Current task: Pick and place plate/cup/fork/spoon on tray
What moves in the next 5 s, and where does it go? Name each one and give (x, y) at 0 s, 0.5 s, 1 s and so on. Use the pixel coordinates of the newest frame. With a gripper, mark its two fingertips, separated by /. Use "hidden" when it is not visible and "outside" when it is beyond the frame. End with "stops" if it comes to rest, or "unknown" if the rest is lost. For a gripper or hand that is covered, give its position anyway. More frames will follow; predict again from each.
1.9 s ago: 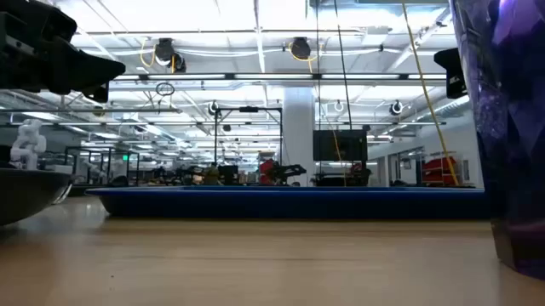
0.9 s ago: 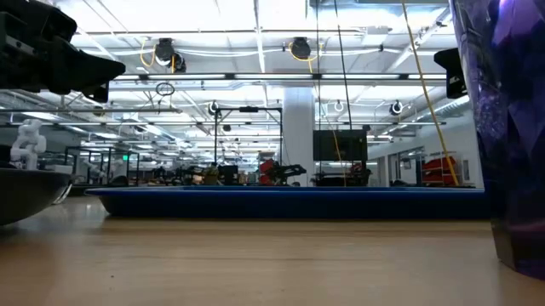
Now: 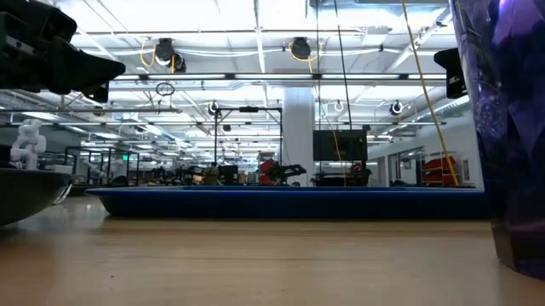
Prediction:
robot's left gripper: (124, 68)/(123, 68) (123, 68)/(123, 67) (124, 68)/(123, 68) (124, 68)/(123, 68) (123, 68)/(123, 68) (124, 68)/(123, 68) (124, 68)/(123, 68) (124, 68)/(123, 68) (116, 4)/(115, 3) outside outside
robot's right gripper: (433, 61)/(433, 61) (433, 61)/(433, 61) (433, 61)/(433, 61) (433, 61)/(433, 61) (433, 61)/(433, 61) (433, 61)/(433, 61) (433, 61)/(433, 61) (433, 58)/(433, 58) (433, 57)/(433, 57) (432, 54)/(432, 54) (430, 50)/(430, 50)

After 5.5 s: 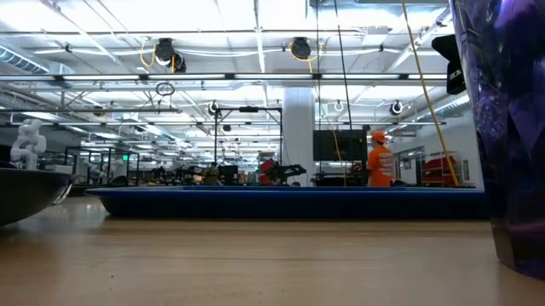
purple faceted cup: (513, 129) (513, 129) (513, 129) (513, 129) (513, 129) (513, 129) (513, 129) (512, 129) (508, 128) (500, 107) (476, 87)
robot's right gripper: (430, 47)/(430, 47) (430, 47)/(430, 47) (428, 48)/(428, 48) (423, 51)/(423, 51) (424, 48)/(424, 48) (424, 54)/(424, 54) (422, 58)/(422, 58) (421, 62)/(421, 62) stops

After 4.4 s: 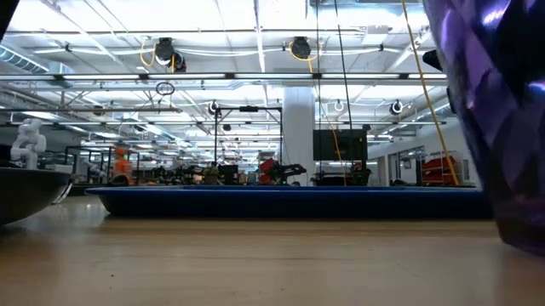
purple faceted cup: (501, 110) (496, 95) (397, 53) (298, 10) (250, 28) (230, 43) (237, 56) (237, 89) (231, 105) (220, 121) (207, 145)
robot's left gripper: outside outside outside outside outside outside (249, 10)/(249, 9) (250, 58)/(251, 58) (244, 87)/(244, 87) (227, 78)/(227, 78) (216, 110)/(216, 110)
robot's right gripper: (421, 63)/(421, 63) (421, 63)/(421, 63) (421, 64)/(421, 64) (421, 64)/(421, 64) (421, 64)/(421, 65) (421, 64)/(421, 64) (421, 66)/(421, 66) (425, 64)/(425, 64) (427, 69)/(427, 69) (433, 67)/(433, 67) (424, 71)/(424, 71)

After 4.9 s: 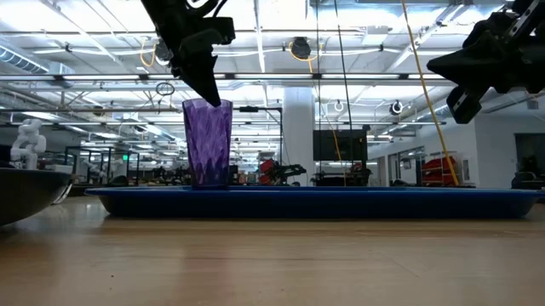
dark round plate: (26, 195) (26, 195) (26, 195) (26, 195) (26, 195) (26, 195) (26, 195) (27, 195) (32, 167) (36, 104) (53, 48)
robot's left gripper: (219, 106)/(219, 106) (218, 112)/(220, 112) (223, 90)/(227, 89) (200, 29)/(200, 18) outside outside stops
robot's right gripper: (426, 69)/(426, 69) (423, 72)/(423, 72) (422, 66)/(422, 66) (416, 48)/(416, 48) (416, 35)/(416, 35) (413, 42)/(413, 42) (409, 47)/(409, 47) (409, 46)/(409, 46) (409, 46)/(409, 46) (401, 16)/(400, 19) outside

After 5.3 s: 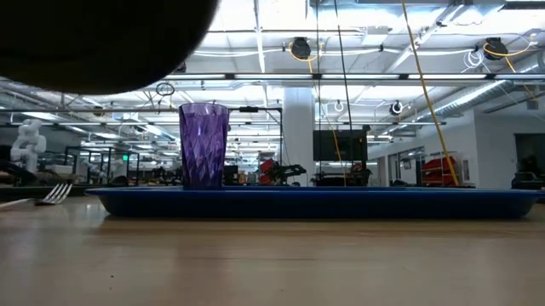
dark round plate: (94, 36) (145, 31) (170, 25) (163, 25) (175, 20) (231, 56) (265, 59) (276, 88) (288, 116) (300, 144) (295, 154)
robot's right gripper: outside outside outside outside outside outside outside (309, 46)/(309, 46) (312, 98)/(312, 98) (299, 113)/(299, 113) (291, 123)/(291, 123)

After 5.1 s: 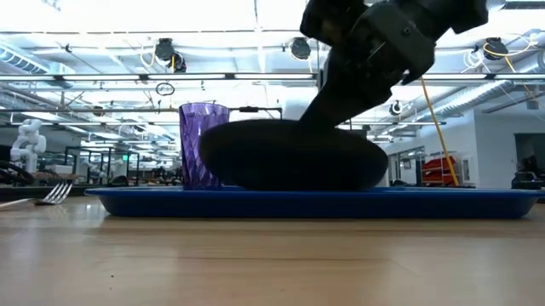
dark round plate: (294, 156) (282, 172) (277, 180) (277, 187) stops
silver fork: (37, 198) (37, 198) (37, 198) (37, 198) (37, 198) (37, 198) (37, 198) (37, 198) (50, 198) (58, 194) (102, 54)
robot's left gripper: outside outside outside outside (77, 42)/(71, 38) (6, 140)/(19, 149) (0, 193)/(21, 198) (19, 207)/(39, 210) (32, 208)/(35, 209) (34, 198)/(35, 198) (97, 70)/(97, 70)
robot's right gripper: (287, 131)/(287, 131) (274, 153)/(274, 154) (275, 166)/(275, 166) (287, 93)/(285, 102) outside outside stops

